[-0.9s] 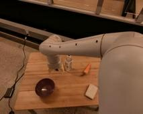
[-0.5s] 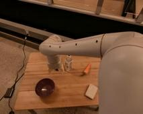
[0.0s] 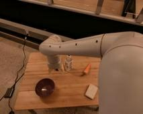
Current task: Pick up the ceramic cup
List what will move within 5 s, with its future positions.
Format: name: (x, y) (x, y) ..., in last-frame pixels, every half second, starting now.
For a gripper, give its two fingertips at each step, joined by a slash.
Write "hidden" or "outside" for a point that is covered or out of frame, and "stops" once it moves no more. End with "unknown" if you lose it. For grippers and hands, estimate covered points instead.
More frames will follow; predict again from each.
robot's right gripper: (50, 75)/(64, 73) (50, 75)/(64, 73) (50, 75)/(64, 73) (50, 75)/(64, 73) (49, 73)/(63, 70) (47, 69)/(60, 65) (47, 62)/(59, 59) (48, 57)/(59, 55) (48, 54)/(59, 52) (50, 53)/(60, 51) (51, 54)/(60, 52)

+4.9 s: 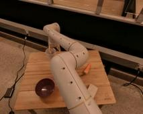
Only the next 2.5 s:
translucent whitish cup: (51, 55) (51, 55) (51, 55) (50, 53) (48, 51) (47, 49)
robot's right gripper: (50, 54)/(60, 52) (53, 54)/(57, 53) (55, 54)/(56, 54) (54, 52)/(55, 51) (52, 49)/(53, 49) (52, 48)/(53, 48)

